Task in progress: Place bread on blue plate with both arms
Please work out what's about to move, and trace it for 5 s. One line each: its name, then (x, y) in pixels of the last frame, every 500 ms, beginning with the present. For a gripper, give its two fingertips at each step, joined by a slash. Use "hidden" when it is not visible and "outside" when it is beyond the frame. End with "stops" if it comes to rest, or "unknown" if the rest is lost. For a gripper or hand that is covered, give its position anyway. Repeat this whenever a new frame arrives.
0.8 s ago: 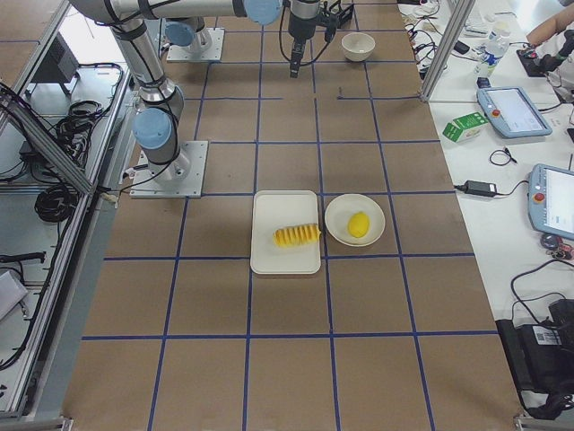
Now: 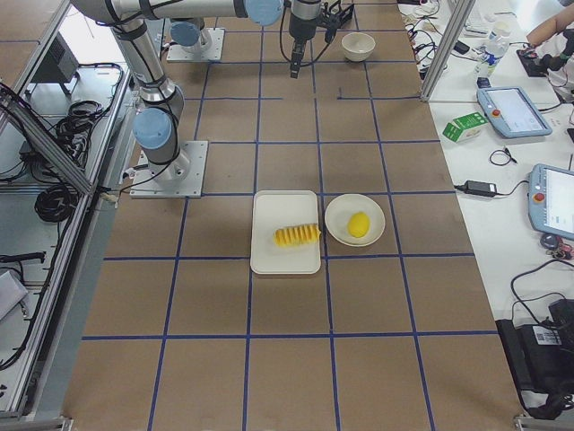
yellow ridged bread: (297, 235) (297, 235) (297, 235) (297, 235) (297, 235) (297, 235) (297, 235) (297, 231) (296, 222) (300, 194) (305, 163)
robot gripper: (293, 78)/(294, 75) (298, 104)/(299, 100) (303, 138)/(305, 135) (310, 194)/(310, 189) (313, 236)/(313, 229) (312, 247)/(312, 238) (310, 246)/(310, 237) (308, 240)/(308, 231) (308, 230)/(308, 222) (312, 201)/(312, 193) (317, 168)/(317, 161)

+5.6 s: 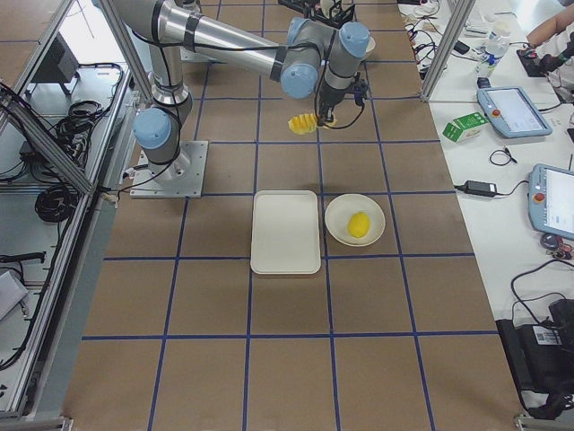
yellow ridged bread: (311, 122) (313, 106) (313, 93) (311, 91) (309, 88) stops
robot gripper: (323, 126)/(323, 119) (323, 109)/(323, 103) (323, 96)/(323, 91) (320, 94)/(320, 88) (318, 91)/(318, 86) (316, 89)/(316, 84) (316, 91)/(316, 84) (318, 90)/(319, 82) (317, 88)/(318, 82) (309, 89)/(310, 83) (305, 89)/(306, 84)

